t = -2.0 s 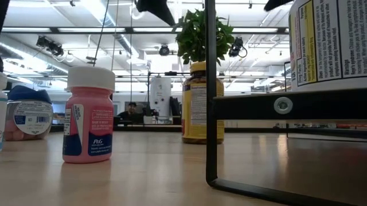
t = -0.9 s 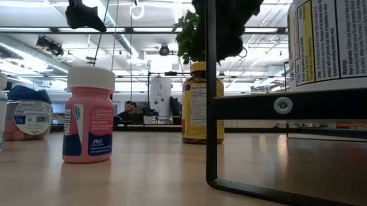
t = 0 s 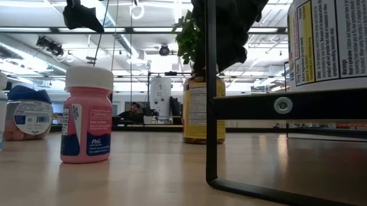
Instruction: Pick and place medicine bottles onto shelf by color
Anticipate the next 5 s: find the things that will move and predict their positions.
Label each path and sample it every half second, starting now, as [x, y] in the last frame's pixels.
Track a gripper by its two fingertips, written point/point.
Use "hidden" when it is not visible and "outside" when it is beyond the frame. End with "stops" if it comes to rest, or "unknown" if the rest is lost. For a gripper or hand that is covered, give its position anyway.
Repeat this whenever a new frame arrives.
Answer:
yellow supplement bottle: [204, 103] [230, 62] [272, 57] hidden hidden hidden hidden hidden hidden hidden hidden
robot's left gripper: [104, 32]/[104, 1] [104, 32]/[104, 1] [104, 31]/[104, 1] [105, 31]/outside [104, 31]/outside [102, 31]/outside [105, 28]/outside [102, 24]/outside [91, 29]/outside [90, 25]/outside [91, 25]/outside
robot's right gripper: [196, 68]/[205, 76] [222, 32]/[232, 44] [281, 23]/[292, 33] [334, 15]/[350, 24] outside outside outside outside outside outside outside

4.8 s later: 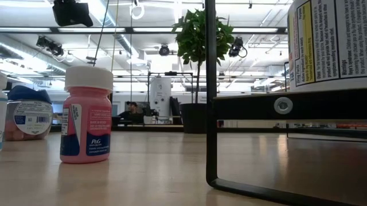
clear bottle with blue lid: [27, 113] [27, 113] [27, 113] [28, 113] [30, 113] [37, 112] [98, 80] [189, 52] [245, 50] [269, 51] [275, 43]
robot's left gripper: [92, 25]/outside [78, 23]/outside [25, 58]/[38, 45] [10, 97]/[25, 95] [35, 106]/[52, 103] [29, 108]/[41, 105] [88, 82]/[98, 73] [188, 43]/[195, 30] [241, 55]/[251, 43] [258, 60]/[270, 48] [270, 44]/[284, 22]

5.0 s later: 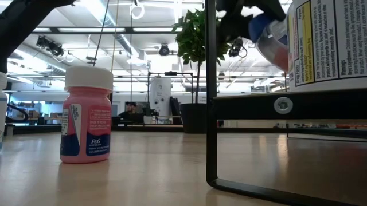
clear bottle with blue lid: [275, 43] [276, 43] [276, 47] [274, 57] [272, 68] [275, 68] [278, 68] [285, 66] [288, 65] [288, 65] [291, 64]
robot's left gripper: [270, 44]/[284, 22] [275, 28]/outside [269, 53]/[295, 28] [267, 65]/[290, 45] [265, 70]/[282, 55] [278, 61]/[288, 47] [282, 59]/[287, 47] [316, 32]/[325, 10] [278, 21]/[283, 2] [249, 70]/[251, 67] [276, 61]/[276, 60]

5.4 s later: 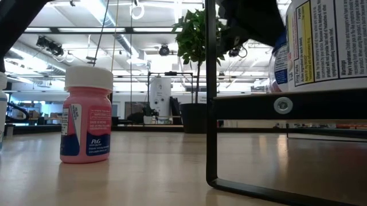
clear bottle with blue lid: [295, 64] [297, 63] [299, 63] [304, 62] stops
pink bottle with white cap: [87, 115] [87, 115] [87, 115] [87, 115] [87, 115] [87, 115] [87, 115] [87, 115] [91, 114] [110, 114] [153, 108]
robot's left gripper: [287, 53]/[288, 52] [246, 70]/[246, 69] [265, 53]/[265, 52] [282, 43]/[283, 41] [258, 61]/[260, 59] [172, 39]/[171, 15] [119, 62]/[94, 25] [91, 110]/[53, 99] [112, 113]/[91, 103] [128, 112]/[114, 104] [184, 104]/[183, 99]

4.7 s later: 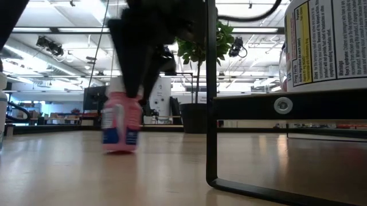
pink bottle with white cap: [122, 114] [173, 104] [206, 104] [210, 117] [207, 124] [204, 131] [204, 131] [204, 131] [210, 131] stops
robot's left gripper: [141, 112]/[133, 107] [207, 90]/[208, 86] [213, 94]/[214, 89] [219, 101]/[223, 95] [191, 95]/[193, 88] [189, 8]/outside outside outside outside outside outside
robot's right gripper: outside outside outside outside outside outside/[263, 2] [216, 65]/[217, 77] [182, 105]/[186, 112] [191, 130]/[192, 132] [193, 130]/[192, 131] [190, 129]/[188, 130]

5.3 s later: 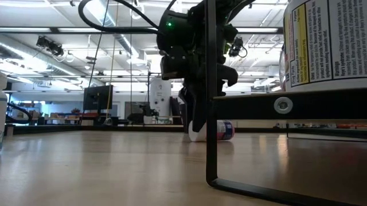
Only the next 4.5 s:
pink bottle with white cap: [212, 130] [214, 131] [217, 131] [218, 123] [223, 105] [240, 46] [251, 11] hidden hidden hidden
robot's right gripper: [195, 130]/[190, 130] [198, 130]/[190, 131] [206, 131]/[194, 132] [205, 131]/[195, 132] [199, 97]/[197, 101] [208, 20]/[211, 30] outside/[257, 1] outside outside outside

